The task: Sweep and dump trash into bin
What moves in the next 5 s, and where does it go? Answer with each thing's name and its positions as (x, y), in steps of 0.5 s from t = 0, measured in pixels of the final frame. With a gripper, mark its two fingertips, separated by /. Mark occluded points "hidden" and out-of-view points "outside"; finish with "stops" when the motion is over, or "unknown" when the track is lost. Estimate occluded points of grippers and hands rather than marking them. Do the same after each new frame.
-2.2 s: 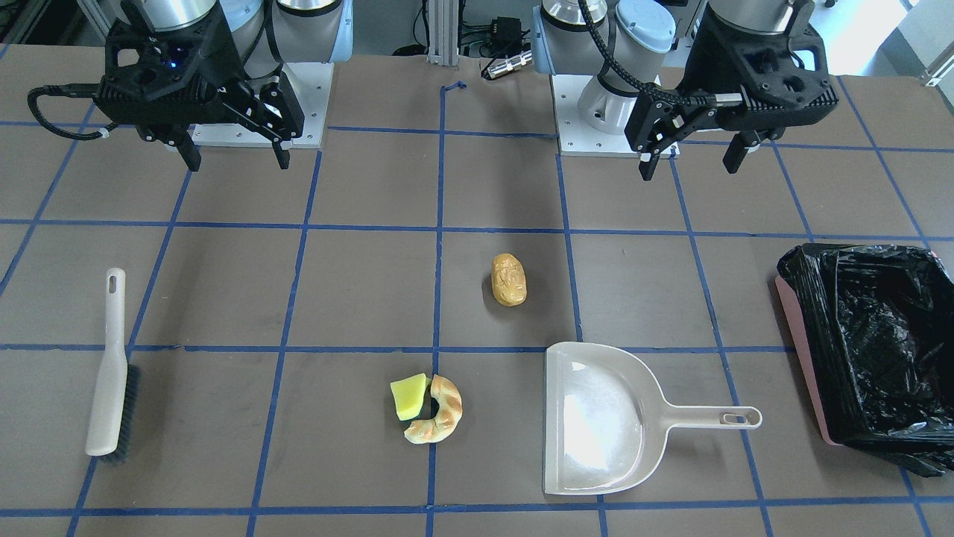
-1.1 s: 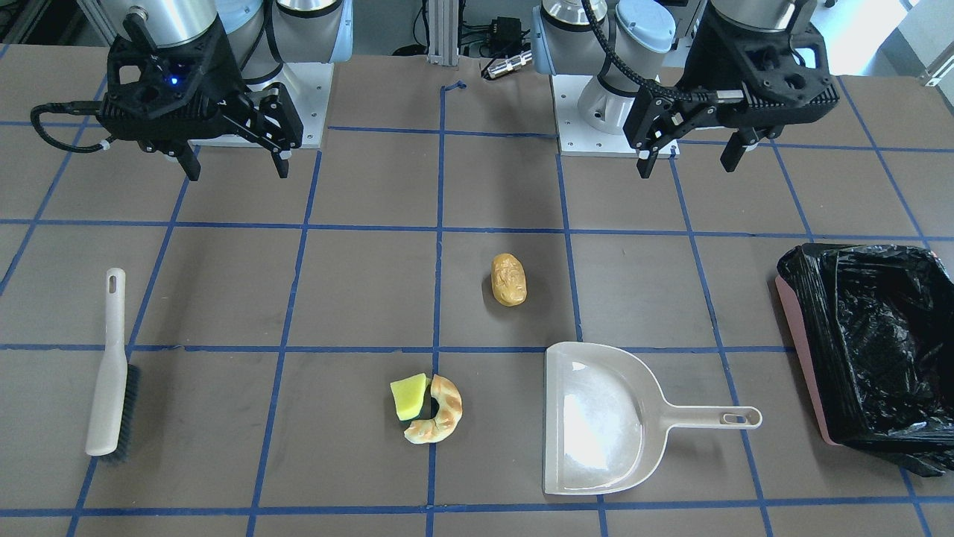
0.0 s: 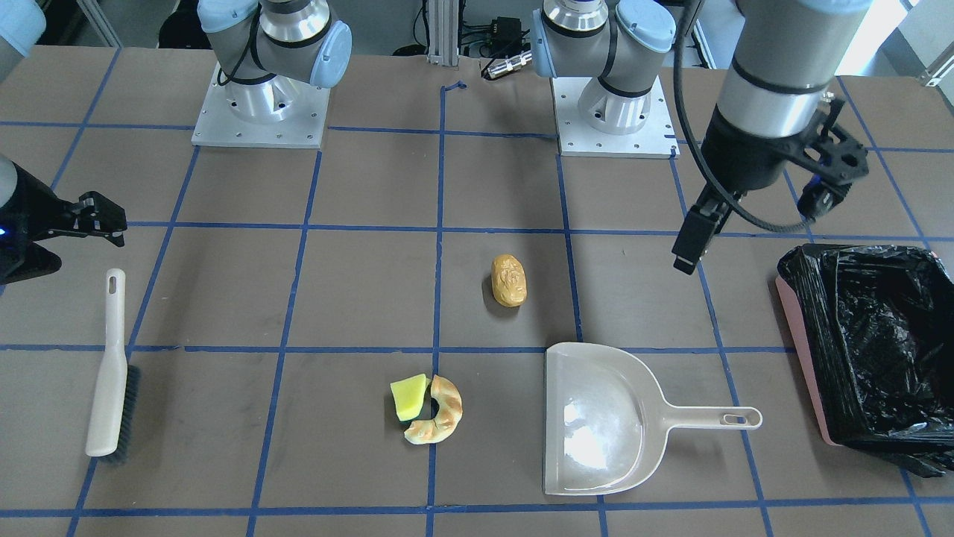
white hand brush: (110, 373) (110, 373) (110, 373) (111, 374) (113, 375) (128, 374) (167, 366) (224, 354) (281, 342) (346, 351) (415, 368)
white dustpan: (619, 418) (619, 418) (619, 418) (619, 418) (619, 418) (616, 420) (605, 420) (585, 415) (566, 410) (555, 410) (547, 411)
yellow sponge piece: (410, 395) (410, 395) (410, 395) (410, 395) (410, 395) (410, 395) (410, 395) (410, 395) (410, 395) (441, 406) (484, 421)
curved croissant: (438, 413) (438, 413) (438, 413) (438, 413) (438, 413) (438, 413) (438, 413) (438, 413) (438, 413) (465, 425) (502, 442)
robot's left gripper: (715, 243)/(698, 295) (718, 315)/(727, 374) (707, 362)/(719, 422) (708, 381)/(721, 440) (705, 384)/(716, 442) (707, 397)/(714, 429) (703, 406)/(709, 428) (665, 396)/(668, 419) (639, 392)/(642, 413) (631, 395)/(634, 416) (630, 396)/(633, 417)
robot's right gripper: (126, 252)/(59, 269) (136, 288)/(79, 304) (140, 291)/(89, 303) (139, 290)/(97, 297) (126, 293)/(109, 296) (125, 292)/(107, 295) (187, 273)/(168, 274) (309, 249)/(292, 246) (380, 245)/(365, 241) (422, 266)/(407, 264) (473, 293)/(458, 297)

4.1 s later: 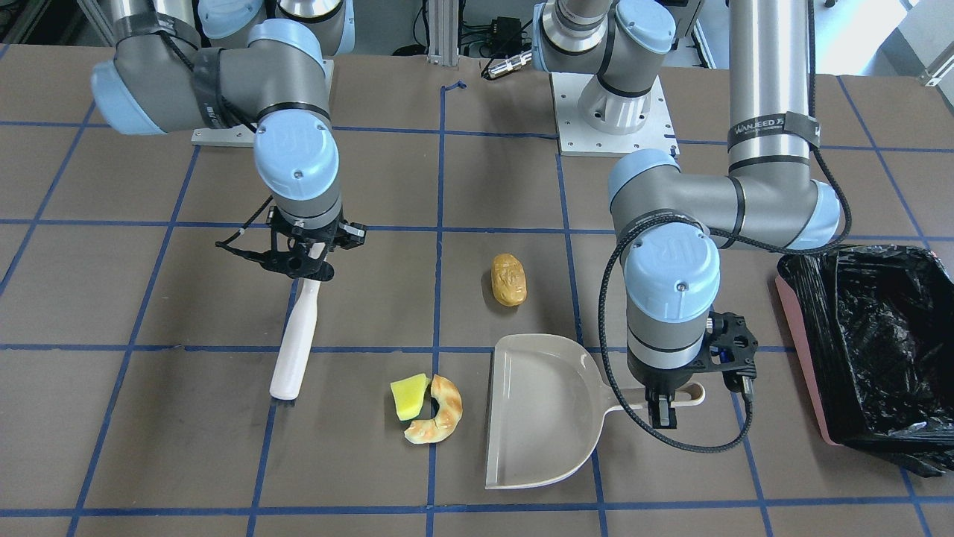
white hand brush: (297, 339) (365, 356) (434, 373) (471, 376) (417, 335) (425, 302) (433, 269) (440, 238) (446, 233) (453, 229) (472, 236)
white dustpan: (560, 409) (552, 410) (544, 411) (539, 414) (545, 415) (566, 378) (587, 340) (605, 303) (605, 279) (605, 255) (603, 256)
golden-brown potato: (508, 279) (508, 279) (508, 279) (508, 279) (508, 277) (502, 263) (497, 248) (492, 235) (494, 233) (496, 231) (507, 232)
yellow sponge piece: (410, 395) (453, 410) (496, 426) (530, 439) (537, 441) (558, 401) (579, 362) (598, 324) (596, 300) (594, 275) (592, 276)
curved croissant: (438, 413) (475, 430) (512, 447) (539, 461) (538, 461) (559, 421) (579, 381) (597, 342) (595, 318) (592, 293) (590, 294)
robot's left gripper: (635, 393)/(638, 414) (630, 395)/(633, 416) (630, 396)/(633, 417) (629, 398)/(632, 419) (641, 404)/(645, 425) (673, 365)/(677, 384) (668, 302)/(671, 320) (700, 293)/(704, 310) (708, 272)/(710, 290) (690, 258)/(689, 275) (684, 268)/(682, 284)
robot's right gripper: (393, 250)/(378, 246) (434, 273)/(419, 273) (484, 299)/(470, 303) (475, 284)/(459, 287) (443, 244)/(426, 241) (452, 202)/(437, 196) (487, 170)/(474, 163) (489, 171)/(476, 164) (495, 162)/(482, 156) (499, 157)/(486, 151) (503, 164)/(490, 159)

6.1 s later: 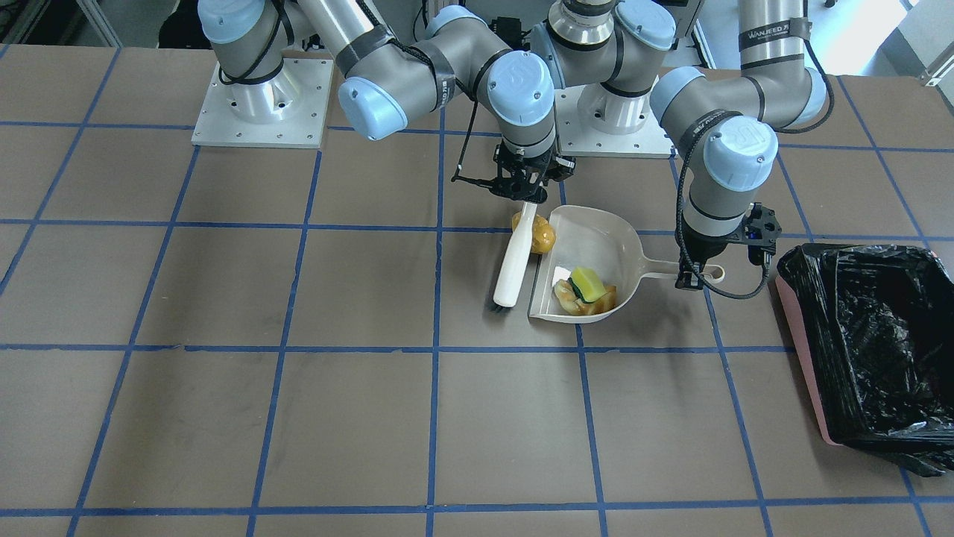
white hand brush: (516, 254) (550, 267) (535, 248) (490, 211) (503, 214) (543, 234) (556, 244) (510, 259) (438, 277) (338, 306) (203, 346)
white dustpan: (599, 264) (599, 265) (598, 266) (597, 267) (596, 268) (596, 268) (596, 270) (597, 270) (598, 269) (635, 278) (714, 298)
golden-brown potato: (534, 233) (533, 239) (531, 242) (528, 243) (542, 255) (563, 272) (577, 283) (577, 288) (571, 291) (607, 304) (694, 331)
yellow sponge piece: (587, 283) (591, 283) (590, 284) (587, 286) (592, 282) (601, 276) (598, 260) (594, 253) (593, 251) (624, 260) (696, 280)
curved croissant: (586, 300) (591, 302) (591, 303) (587, 303) (589, 303) (592, 303) (602, 298) (607, 295) (607, 295) (644, 304) (728, 324)
robot's left gripper: (682, 272)/(680, 288) (680, 272)/(680, 288) (680, 273)/(679, 289) (677, 272)/(677, 288) (677, 272)/(677, 288) (678, 273)/(677, 289) (678, 273)/(678, 289) (682, 277)/(682, 293) (681, 280)/(681, 297) (703, 273)/(703, 292) (777, 284)/(781, 304)
robot's right gripper: (545, 180)/(532, 178) (586, 197)/(572, 196) (556, 179)/(541, 177) (516, 142)/(503, 136) (538, 134)/(526, 128) (577, 165)/(564, 161) (590, 175)/(576, 173) (556, 164)/(542, 160) (497, 183)/(483, 179) (367, 217)/(350, 214) (184, 268)/(164, 268)

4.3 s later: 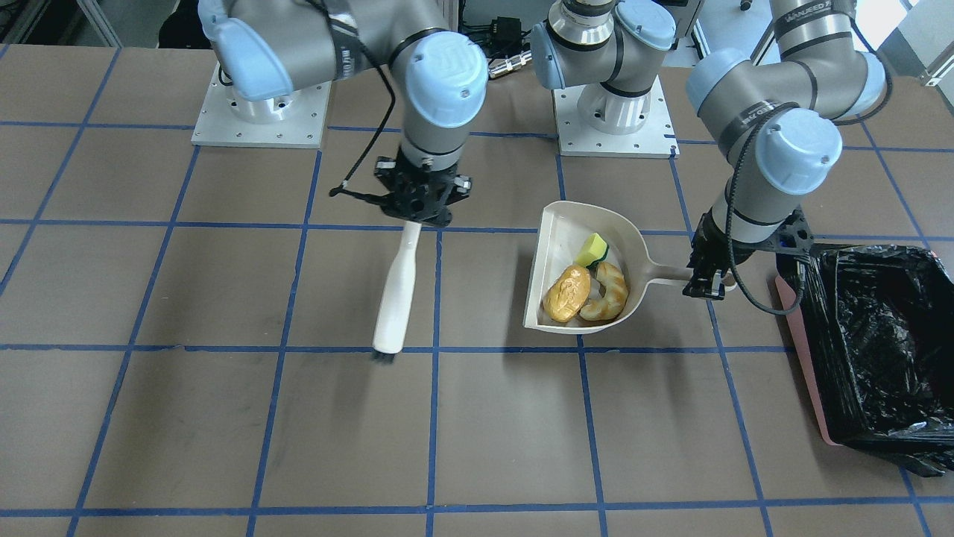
white hand brush: (398, 288) (263, 328) (129, 368) (74, 390) (93, 395) (101, 398) stops
white dustpan: (599, 268) (679, 289) (758, 309) (832, 322) (903, 327) (940, 341) (947, 352) (945, 355) stops
golden-brown potato: (568, 292) (655, 319) (742, 345) (826, 357) (908, 354) (946, 362) (935, 357) (906, 329) (877, 301) (870, 294) (871, 294)
yellow sponge piece: (592, 251) (664, 271) (736, 291) (814, 304) (897, 310) (940, 322) (932, 337) (903, 348) (874, 359) (866, 366) (865, 370)
curved croissant: (607, 295) (691, 315) (775, 335) hidden hidden hidden hidden hidden (905, 331) hidden hidden
robot's left gripper: (687, 277)/(687, 295) (734, 276)/(736, 295) (846, 296)/(855, 317) (950, 307)/outside outside outside outside outside outside outside outside
robot's right gripper: (432, 202)/(416, 198) (278, 239)/(259, 238) (115, 293)/(96, 292) (109, 302)/(90, 301) (130, 308)/(112, 308) (132, 312)/(114, 312) (139, 315)/(106, 316) (136, 319)/(75, 317) (85, 285)/(13, 282) (42, 184)/outside (120, 183)/(28, 180)

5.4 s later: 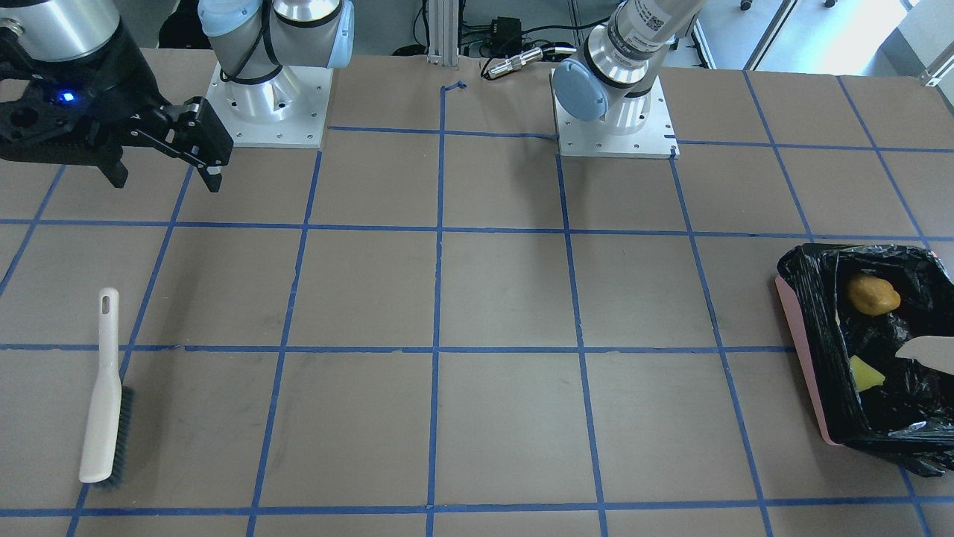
white dustpan: (939, 355) (923, 385) (832, 401) (732, 415) (659, 424) (623, 425) (616, 428) stops
robot's left gripper: outside outside outside (902, 428)/(910, 453) (759, 400)/(767, 423) (720, 406)/(726, 428) (712, 411)/(717, 432) (708, 411)/(713, 432) (707, 407)/(713, 435) (726, 394)/(731, 449) (781, 358)/(747, 410)
robot's right gripper: (210, 186)/(123, 182) (233, 185)/(149, 181) (229, 193)/(144, 189) (230, 200)/(145, 196) stops

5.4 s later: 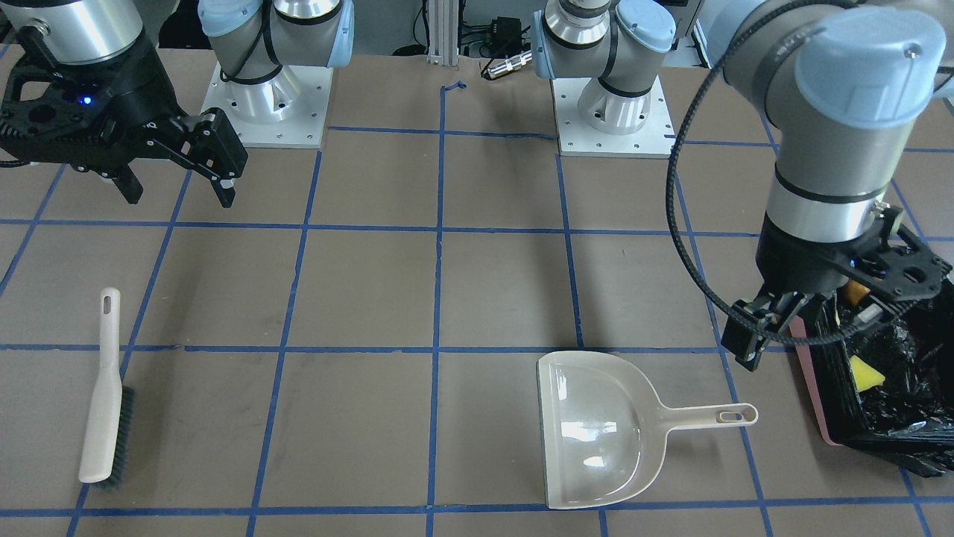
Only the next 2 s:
robot's left gripper: (788, 310)/(727, 350) (675, 277)/(606, 302) (642, 192)/(567, 193) (675, 167)/(600, 160) (742, 180)/(667, 177)

